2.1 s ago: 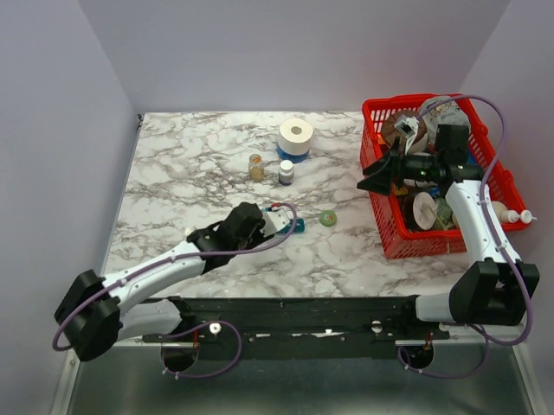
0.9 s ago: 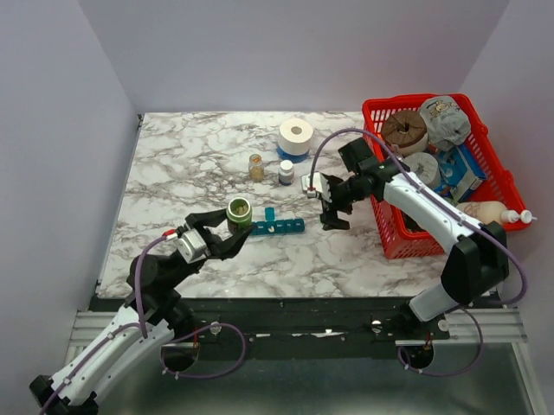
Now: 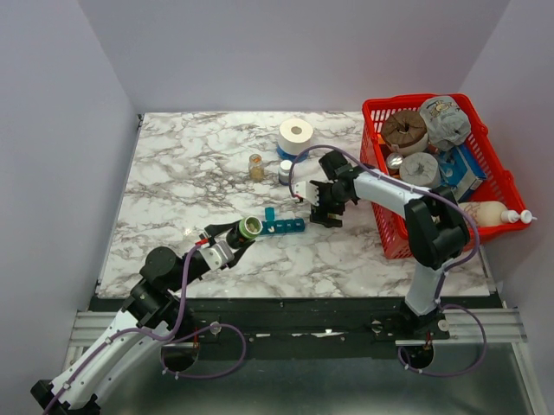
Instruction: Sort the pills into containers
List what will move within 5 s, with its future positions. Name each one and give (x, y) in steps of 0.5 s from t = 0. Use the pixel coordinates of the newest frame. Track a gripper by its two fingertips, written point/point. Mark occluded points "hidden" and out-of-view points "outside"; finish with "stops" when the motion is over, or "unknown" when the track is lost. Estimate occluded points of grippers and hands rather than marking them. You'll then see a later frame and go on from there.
green pill bottle: (245, 231) (246, 232) (262, 241) (276, 240) (278, 241) (279, 242) (273, 232) (266, 214) (273, 221) (278, 233) (273, 221)
green bottle cap: (328, 218) hidden (315, 195) (294, 227) (289, 232) (287, 234) (278, 223) (270, 204) (277, 213) (283, 227) (276, 214)
robot's left gripper: (245, 222)/(255, 240) (246, 223)/(256, 240) (263, 235)/(269, 254) (277, 237)/(281, 255) (282, 242)/(285, 260) (279, 244)/(282, 262) (274, 232)/(280, 249) (266, 208)/(277, 223) (276, 221)/(282, 240) (282, 231)/(284, 250) (273, 219)/(281, 236)
robot's right gripper: (326, 226)/(326, 203) (325, 223)/(325, 212) (315, 204)/(312, 187) (294, 242)/(285, 224) (289, 245)/(279, 228) (289, 248)/(279, 232) (276, 236)/(273, 219) (264, 216)/(272, 195) (299, 240)/(279, 204) (295, 247)/(276, 220) (275, 228)/(270, 208)

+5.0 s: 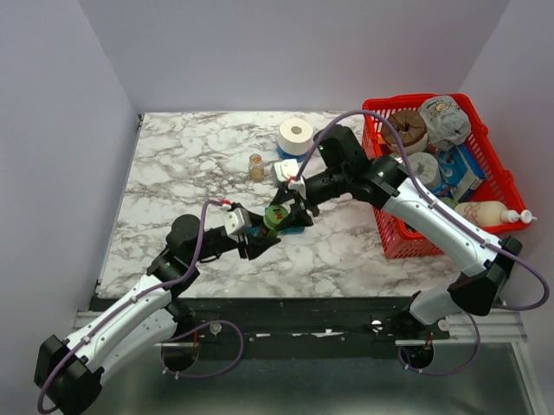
green pill bottle: (273, 221) (262, 195) (266, 203) (276, 221) (276, 222) (274, 218) (272, 214) (276, 220) (280, 228) (270, 207) (265, 201)
green bottle cap: (276, 214) (264, 186) (269, 194) (280, 213) (280, 215) (277, 210) (275, 205) (279, 212) (285, 221) (272, 199) (267, 193)
robot's left gripper: (273, 219)/(281, 236) (260, 195)/(274, 206) (264, 195)/(276, 210) (279, 218)/(283, 237) (281, 222)/(284, 241) (265, 192)/(278, 204) (268, 187)/(280, 202) (287, 224)/(289, 243) (287, 226)/(289, 246) (268, 197)/(281, 210) (266, 196)/(277, 211)
robot's right gripper: (275, 228)/(270, 208) (259, 198)/(266, 181) (270, 210)/(269, 176) (291, 237)/(272, 202) (285, 231)/(274, 211) (265, 196)/(269, 180) (274, 206)/(273, 171) (295, 239)/(274, 206) (286, 238)/(274, 218) (264, 203)/(268, 186) (279, 213)/(274, 176)

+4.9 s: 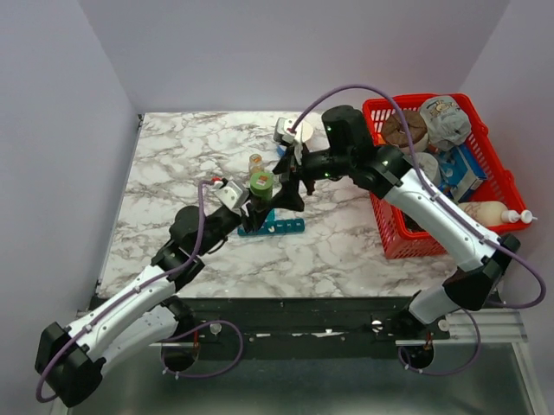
green pill bottle: (261, 190) (275, 223) (282, 234) (279, 227) (266, 192) (276, 215) (283, 232) (282, 233) (283, 232) (276, 221) (265, 200)
green bottle cap: (261, 181) (277, 215) (286, 227) (282, 220) (268, 183) (278, 208) (285, 224) (285, 225) (286, 224) (278, 214) (269, 191)
robot's left gripper: (262, 190)/(276, 202) (283, 225)/(287, 244) (289, 234)/(289, 253) (283, 224)/(287, 243) (263, 189)/(277, 201) (274, 210)/(282, 227) (289, 232)/(290, 250) (289, 234)/(290, 251) (290, 233)/(290, 251) (287, 232)/(289, 250) (263, 197)/(276, 209)
robot's right gripper: (268, 204)/(272, 173) (298, 244)/(276, 209) (294, 250)/(273, 221) (282, 236)/(273, 216) (265, 203)/(273, 176) (308, 227)/(289, 188) (300, 255)/(276, 222) (295, 252)/(272, 220) (290, 247)/(270, 217) (284, 240)/(273, 221) (261, 201)/(266, 185)

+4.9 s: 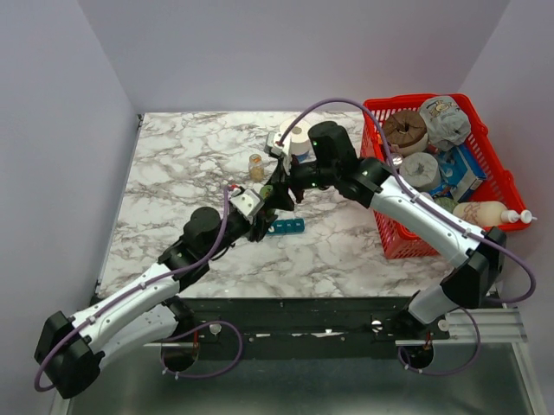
green pill bottle: (265, 200) (268, 203) (280, 222) (284, 229) (275, 215) (272, 193) (297, 196) (319, 198) (327, 196) stops
green bottle cap: (268, 191) (270, 194) (283, 214) (287, 223) (278, 208) (270, 183) hidden hidden hidden (331, 184) (331, 184)
robot's left gripper: (264, 200)/(277, 212) (268, 192)/(280, 207) (291, 228)/(292, 248) (293, 232)/(294, 252) (272, 209)/(282, 225) (265, 191)/(280, 201) (248, 184)/(274, 206) (235, 198)/(258, 222) (235, 199)/(257, 223) (242, 211)/(256, 238) (241, 217)/(248, 241)
robot's right gripper: (262, 205)/(266, 188) (284, 206)/(281, 172) (300, 246)/(278, 212) (295, 250)/(277, 222) (271, 219)/(268, 199) (264, 192)/(270, 177) (287, 189)/(294, 175) (309, 189)/(319, 178) (313, 191)/(329, 175) (301, 193)/(300, 165) (293, 207)/(292, 185)

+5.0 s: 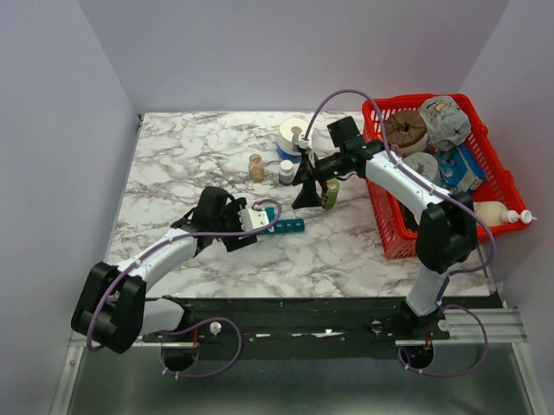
teal weekly pill organizer: (271, 227) (271, 227) (277, 231) (280, 234) stops
robot's left gripper: (242, 216)/(248, 239) (247, 222)/(250, 242) (252, 229)/(254, 240) (258, 232)/(260, 243) stops
robot's right gripper: (292, 206)/(292, 185) (285, 197)/(289, 187) (281, 195)/(284, 191) (274, 206)/(276, 204) (277, 211)/(279, 209) (279, 214)/(280, 212) (280, 220)/(281, 218) (274, 205)/(275, 203) (277, 212)/(278, 210) (278, 220)/(279, 218) (280, 222)/(281, 221)

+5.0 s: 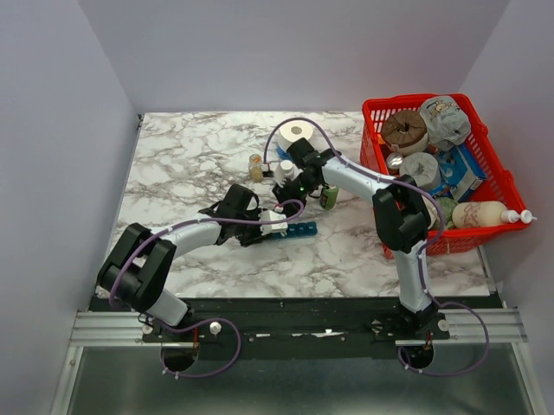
robot's left gripper: (261, 230)/(262, 241) (261, 229)/(263, 240) (261, 227)/(264, 237) (261, 226)/(264, 236) (260, 227)/(265, 236) (260, 227)/(265, 236) (260, 227)/(265, 236) (254, 225)/(264, 239) (249, 221)/(262, 240) (234, 207)/(255, 228) (227, 207)/(249, 228)

